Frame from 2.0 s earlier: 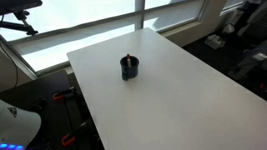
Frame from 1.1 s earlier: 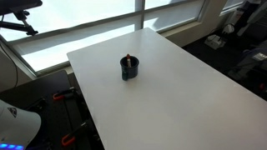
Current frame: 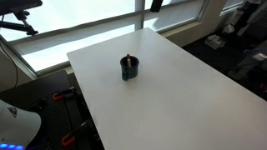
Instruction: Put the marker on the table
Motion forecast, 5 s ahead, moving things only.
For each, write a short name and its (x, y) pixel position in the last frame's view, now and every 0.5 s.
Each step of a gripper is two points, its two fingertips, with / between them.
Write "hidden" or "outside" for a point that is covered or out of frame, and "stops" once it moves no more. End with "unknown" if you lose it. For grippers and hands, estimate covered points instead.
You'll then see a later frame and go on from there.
gripper: (154, 11)/outside (161, 16)/(130, 2) (159, 16)/(130, 4) (150, 8)/outside (151, 9)/(125, 1) (144, 17)/(121, 9) (137, 23)/(116, 16) (137, 23)/(116, 16) (137, 36)/(119, 28) (139, 42)/(122, 33) (139, 41)/(122, 32)

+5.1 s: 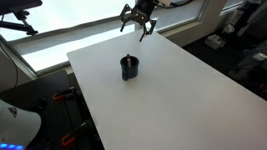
gripper: (139, 41)/(122, 32) (137, 44)/(121, 36) (133, 51)/(118, 42) (133, 52)/(118, 42) (134, 54)/(119, 45) (135, 54)/(120, 45) (134, 57)/(121, 49) (135, 59)/(122, 51) (135, 59)/(122, 50) (132, 60)/(123, 53) (130, 60)/(124, 56)

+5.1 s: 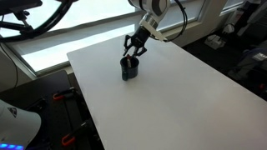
gripper: (130, 60)/(124, 56) (133, 61)/(122, 54) (134, 61)/(121, 53) (139, 57)/(125, 49) (138, 53)/(123, 45) (138, 54)/(123, 46) (130, 64)/(116, 59) (129, 64)/(114, 59) (128, 64)/(117, 61) (127, 64)/(122, 62) (125, 65)/(125, 65)

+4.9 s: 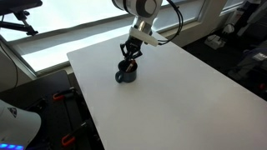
dark blue mug: (127, 72) (127, 70) (129, 67) stops
gripper: (125, 64)/(125, 64) (128, 65)/(123, 64) (132, 65)/(120, 60) (133, 64)/(119, 59) (136, 58)/(121, 54) (138, 52)/(123, 49) (140, 58)/(124, 54) (141, 62)/(125, 57) (141, 62)/(125, 57) (145, 64)/(129, 59) (146, 65)/(131, 60)

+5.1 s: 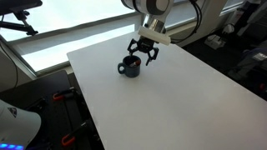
gripper: (146, 65)/(131, 60) (144, 66)/(131, 62) (142, 68)/(133, 65) (148, 65)/(133, 60) (147, 62)/(134, 59) (148, 62)/(133, 58) (144, 65)/(129, 59) (143, 66)/(130, 60) (139, 67)/(134, 65) (140, 67)/(134, 65) (146, 63)/(132, 58)

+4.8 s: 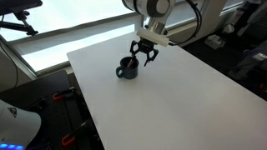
gripper: (144, 65)/(133, 61) (145, 62)/(131, 57) (142, 62)/(133, 59) (143, 62)/(132, 59) (145, 61)/(130, 56) (143, 59)/(128, 55) (143, 58)/(128, 54) (138, 61)/(124, 56) (139, 65)/(125, 59) (138, 67)/(127, 62) (135, 67)/(130, 65)

